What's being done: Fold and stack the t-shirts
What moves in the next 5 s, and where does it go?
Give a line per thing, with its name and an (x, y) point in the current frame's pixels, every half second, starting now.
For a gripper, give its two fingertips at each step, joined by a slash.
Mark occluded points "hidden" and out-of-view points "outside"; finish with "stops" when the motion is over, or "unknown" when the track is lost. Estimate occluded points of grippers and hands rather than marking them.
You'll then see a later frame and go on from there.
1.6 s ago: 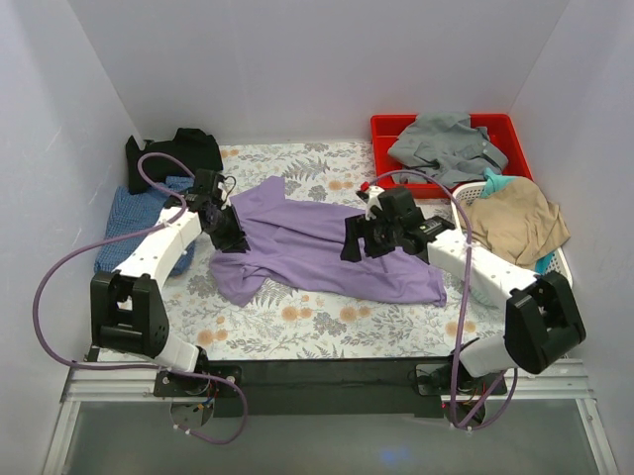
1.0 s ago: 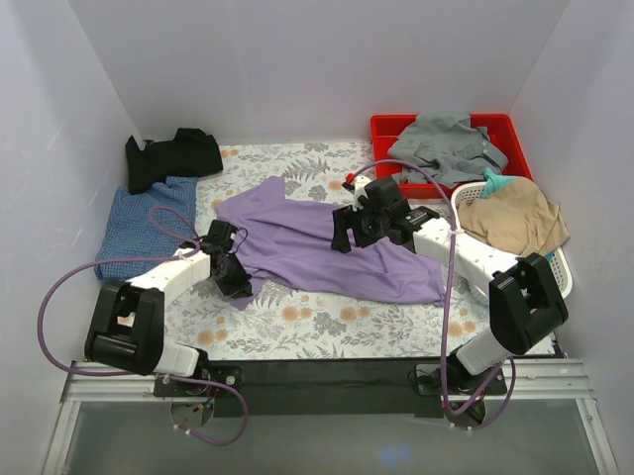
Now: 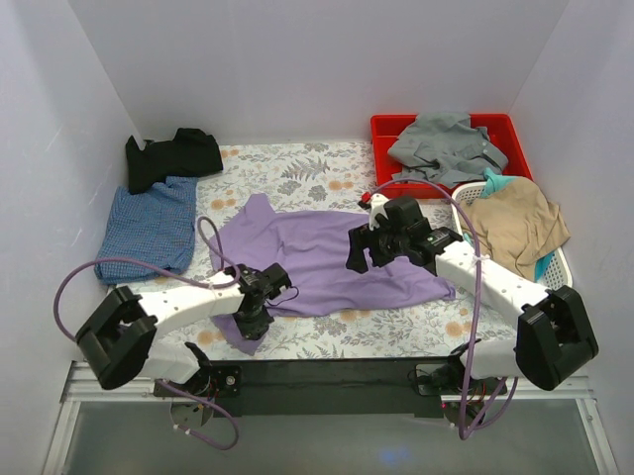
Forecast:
purple t-shirt: (314, 266) (314, 266) (314, 266) (314, 266) (314, 266) (314, 266) (302, 262) (298, 266) (304, 276) (305, 271) (311, 249)
robot's left gripper: (254, 337)/(257, 335) (245, 309)/(251, 306) (245, 226)/(259, 218) (235, 206)/(248, 200) (239, 214)/(253, 209) (255, 223)/(257, 223) (229, 198)/(231, 197) (232, 276)/(238, 272) (229, 247)/(235, 243) (236, 265)/(238, 263) (219, 179)/(221, 178)
robot's right gripper: (347, 264)/(368, 254) (375, 245)/(400, 242) (373, 232)/(397, 231) (390, 216)/(416, 217) (404, 222)/(430, 224) (398, 229)/(413, 231) (402, 231)/(402, 231) (383, 280)/(411, 281) (376, 254)/(403, 254) (383, 272)/(387, 272) (390, 205)/(390, 205)

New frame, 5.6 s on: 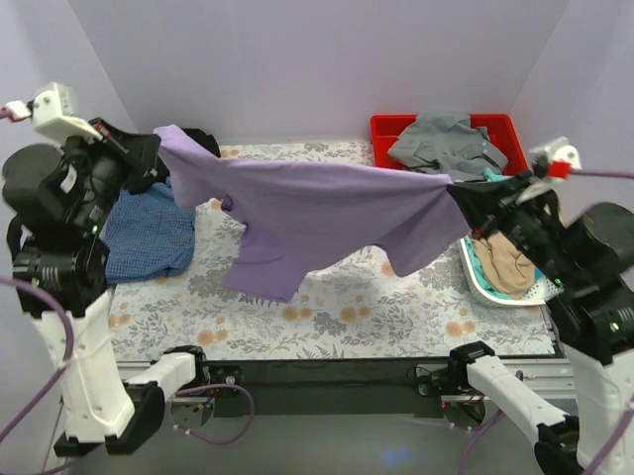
purple t-shirt: (312, 210) (288, 298) (295, 317) (301, 310) (303, 286) (302, 287) (301, 290) (301, 290) (302, 289) (306, 278) (310, 271)
robot's left gripper: (152, 134)/(155, 133) (55, 226)/(57, 228) (184, 173)/(186, 172) (230, 190)/(232, 189) (247, 166)/(249, 165) (250, 210)/(252, 209) (248, 206)/(250, 205) (248, 207)/(250, 206) (245, 197)/(247, 196) (233, 172)/(234, 171) (247, 162)/(248, 161)
robot's right gripper: (449, 181)/(449, 181) (499, 266)/(499, 266) (413, 252)/(413, 252) (397, 253)/(397, 253) (385, 220)/(385, 220) (371, 283)/(385, 280) (376, 261)/(396, 258) (381, 258)/(385, 258) (391, 231)/(391, 231) (414, 206)/(414, 206) (416, 184)/(416, 184)

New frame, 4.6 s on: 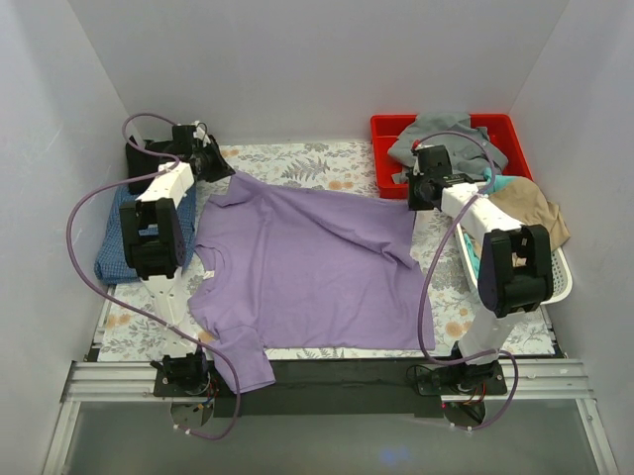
purple t-shirt: (307, 276) (311, 270) (309, 280) (309, 287) (309, 293) stops
robot's left gripper: (232, 172)/(234, 171) (248, 164)/(250, 163) (252, 201)/(253, 200) (246, 228)/(248, 227) (238, 234)/(239, 233) (230, 260)/(242, 252) (219, 216)/(237, 205) (229, 230)/(244, 220) (246, 237)/(248, 236) (236, 227)/(238, 226) (233, 243)/(235, 242)
robot's right gripper: (415, 206)/(415, 206) (415, 186)/(415, 186) (416, 221)/(416, 221) (422, 243)/(422, 243) (429, 248)/(429, 248) (431, 258)/(434, 258) (418, 235)/(431, 236) (405, 235)/(419, 235) (403, 236)/(417, 236) (404, 241)/(417, 242) (401, 242)/(413, 242)

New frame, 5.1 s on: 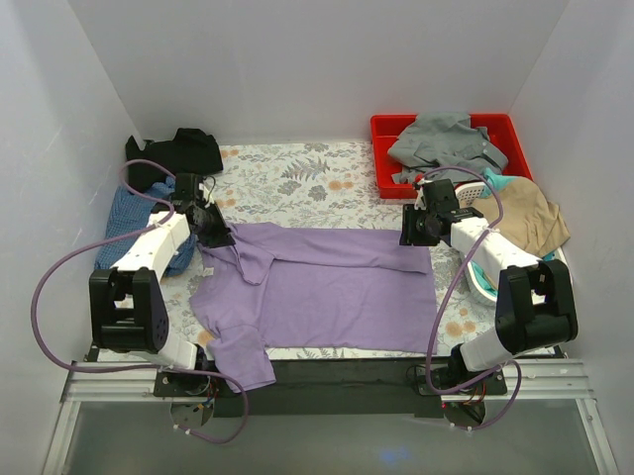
purple t-shirt: (309, 296) (309, 296) (309, 296) (309, 296) (309, 296) (309, 296) (310, 295) (315, 282) (320, 268) stops
robot's left gripper: (232, 243)/(235, 241) (229, 253)/(240, 247) (233, 247)/(235, 246) (229, 257)/(231, 256) (218, 291)/(227, 284) (226, 242)/(234, 236) (232, 234)/(240, 229) (236, 221)/(243, 216) (246, 205)/(253, 201) (232, 201)/(252, 190) (220, 263)/(245, 243)
robot's right gripper: (401, 242)/(413, 242) (399, 244)/(411, 244) (398, 245)/(409, 246) (396, 248)/(408, 249) (395, 250)/(407, 250) (395, 250)/(407, 250) (393, 245)/(405, 245) (405, 225)/(417, 226) (409, 217)/(421, 218) (414, 201)/(432, 202) (417, 268)/(435, 273)

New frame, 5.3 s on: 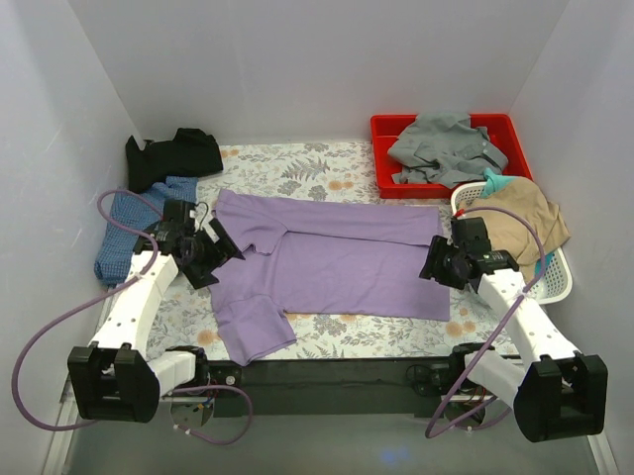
purple t-shirt: (319, 265) (319, 265) (319, 265) (319, 265) (319, 265) (321, 262) (321, 261) (321, 260) (321, 258) (321, 253) (324, 246)
robot's left gripper: (218, 280)/(243, 257) (218, 327)/(245, 300) (238, 352)/(271, 333) (245, 352)/(267, 338) (253, 347)/(255, 345) (265, 321)/(267, 320) (263, 321)/(266, 320) (262, 322)/(265, 321) (257, 309)/(259, 308) (243, 283)/(245, 282) (253, 252)/(255, 252)
robot's right gripper: (421, 275)/(440, 280) (424, 289)/(443, 296) (423, 289)/(443, 295) (425, 287)/(446, 294) (426, 283)/(446, 290) (435, 298)/(456, 308) (433, 314)/(450, 324) (438, 313)/(438, 313) (435, 297)/(435, 297) (437, 275)/(437, 275) (438, 270)/(438, 270)

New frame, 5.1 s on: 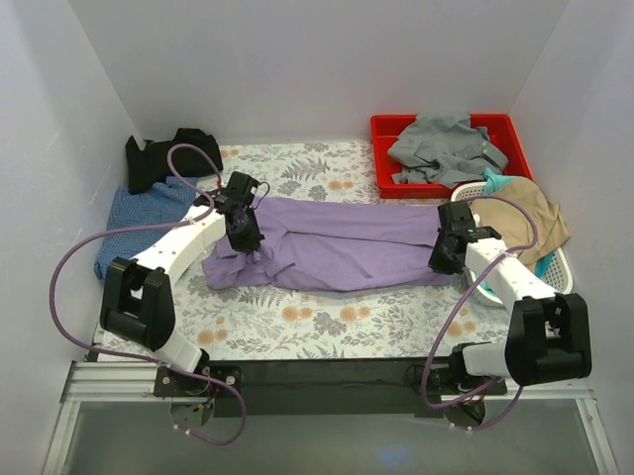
robot's left gripper: (253, 249)/(255, 249) (259, 229)/(262, 229) (248, 217)/(251, 217) (241, 218)/(245, 218) (229, 216)/(250, 215) (219, 203)/(245, 200) (197, 212)/(226, 195) (226, 252)/(250, 237) (219, 247)/(242, 234) (229, 243)/(242, 236) (239, 231)/(241, 230)
robot's right gripper: (438, 270)/(438, 270) (439, 269)/(439, 269) (440, 270)/(440, 270) (436, 258)/(438, 258) (420, 239)/(441, 244) (336, 221)/(352, 218) (290, 236)/(304, 226) (309, 224)/(326, 216) (319, 233)/(336, 225) (327, 232)/(345, 225) (331, 235)/(349, 228)

